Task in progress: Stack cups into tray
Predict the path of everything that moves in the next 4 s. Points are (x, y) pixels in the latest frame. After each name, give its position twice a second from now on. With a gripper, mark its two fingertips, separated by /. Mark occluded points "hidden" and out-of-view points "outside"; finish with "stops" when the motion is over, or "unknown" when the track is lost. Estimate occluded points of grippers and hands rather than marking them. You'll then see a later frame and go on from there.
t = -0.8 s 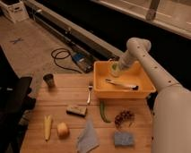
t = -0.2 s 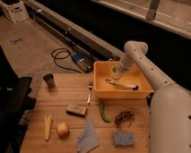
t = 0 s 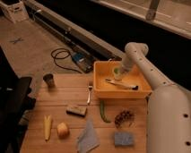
pale cup with green interior: (117, 74) (118, 74) (119, 74) (121, 70) (123, 66) (124, 68) (124, 72) stops
robot's right gripper: (117, 79)/(117, 78) (118, 80)/(118, 79) (118, 83)/(119, 77) (121, 76)/(121, 75) (122, 72)/(122, 71) (122, 74)/(123, 73) (123, 81)/(124, 73) (122, 84)/(125, 72) (123, 82)/(125, 69)

